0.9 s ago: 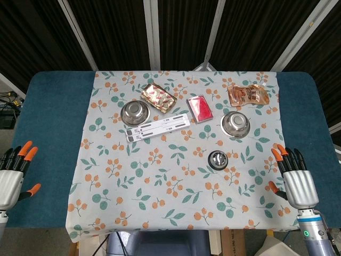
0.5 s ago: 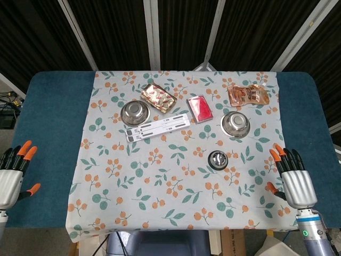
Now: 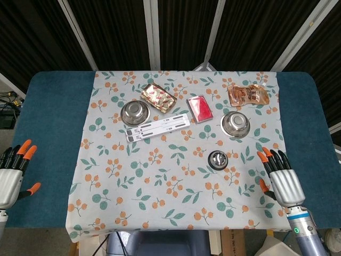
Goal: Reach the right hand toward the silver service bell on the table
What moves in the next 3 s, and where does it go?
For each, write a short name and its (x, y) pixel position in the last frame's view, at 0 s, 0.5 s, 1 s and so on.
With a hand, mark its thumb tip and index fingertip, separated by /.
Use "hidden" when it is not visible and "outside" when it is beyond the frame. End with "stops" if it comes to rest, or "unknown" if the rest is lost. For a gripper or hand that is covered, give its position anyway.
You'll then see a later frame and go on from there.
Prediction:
right robot hand: (261, 180)/(258, 152) (249, 173)/(239, 152) (241, 175)/(232, 154) (233, 178)/(223, 156) (231, 178)/(222, 156) (229, 179)/(221, 157) (230, 167)/(221, 144)

